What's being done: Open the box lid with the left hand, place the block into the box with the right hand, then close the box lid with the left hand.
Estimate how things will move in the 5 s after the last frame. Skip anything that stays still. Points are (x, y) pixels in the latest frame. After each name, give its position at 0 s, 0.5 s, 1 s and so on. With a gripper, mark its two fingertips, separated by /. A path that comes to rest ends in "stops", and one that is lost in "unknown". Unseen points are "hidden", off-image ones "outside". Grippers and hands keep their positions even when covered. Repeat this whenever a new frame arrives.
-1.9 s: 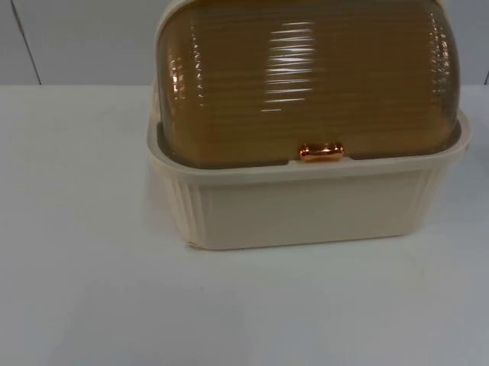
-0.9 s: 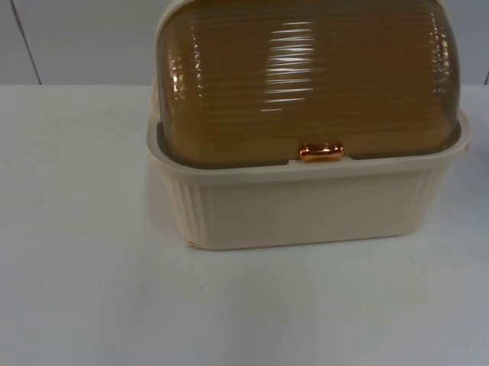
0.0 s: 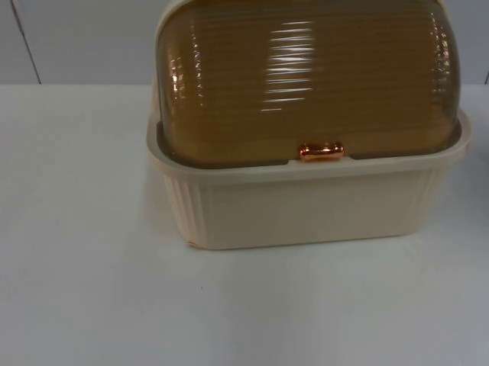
robot's left gripper: outside outside outside/(246, 65) (317, 56)/(324, 160) (313, 93)/(316, 189) (309, 131)/(310, 172) (322, 164)/(322, 164) (312, 174)/(312, 174) (321, 166)/(321, 166) (335, 167)/(335, 167) (329, 175)/(329, 175)

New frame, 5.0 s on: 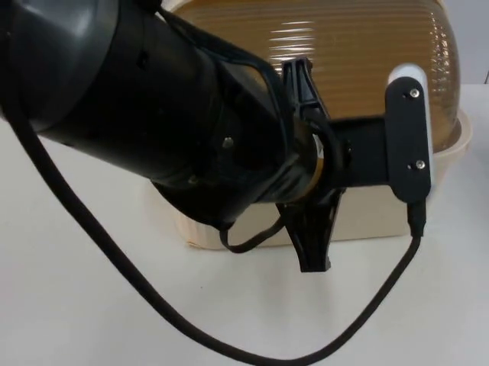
translucent amber box lid: (308, 79) (307, 70) (306, 40) (305, 22) stops
robot's left gripper: (329, 175)/(329, 175) (307, 154)/(307, 154) (317, 85)/(317, 85) (285, 25)/(285, 25) (308, 74)/(309, 74) outside outside outside outside outside outside

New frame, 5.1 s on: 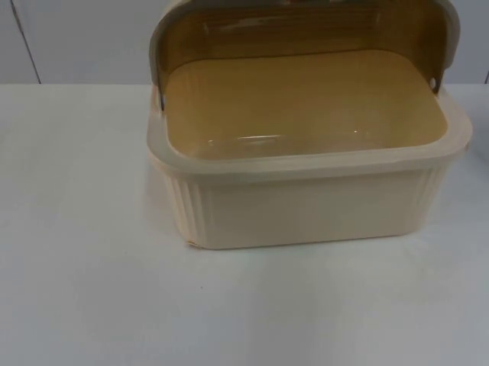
red block: hidden hidden hidden hidden hidden hidden hidden hidden hidden (334, 110) (310, 156)
robot's right gripper: outside outside outside outside outside outside outside outside (337, 77)/(373, 60) (320, 96)/(353, 80) (289, 98)/(344, 72)

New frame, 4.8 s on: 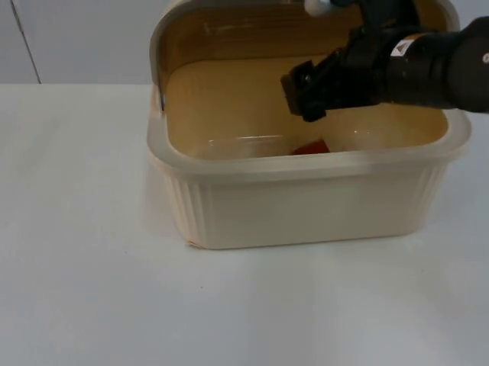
red block: (312, 158) (307, 154) (303, 150) stops
robot's left gripper: outside outside outside outside outside outside outside outside outside outside (322, 7)/(322, 8)
robot's right gripper: (294, 85)/(345, 61) (288, 106)/(343, 79) (313, 42)/(373, 13) outside outside outside outside outside outside outside outside

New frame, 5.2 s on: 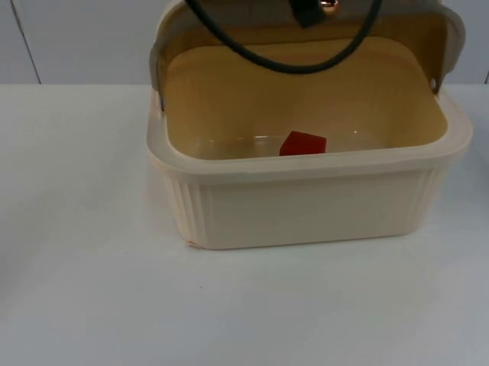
translucent amber box lid: (306, 21) (307, 50) (308, 79) stops
robot's left gripper: (334, 8)/(334, 8) (346, 80)/(346, 81) (334, 110)/(334, 111) outside outside outside outside outside outside outside outside

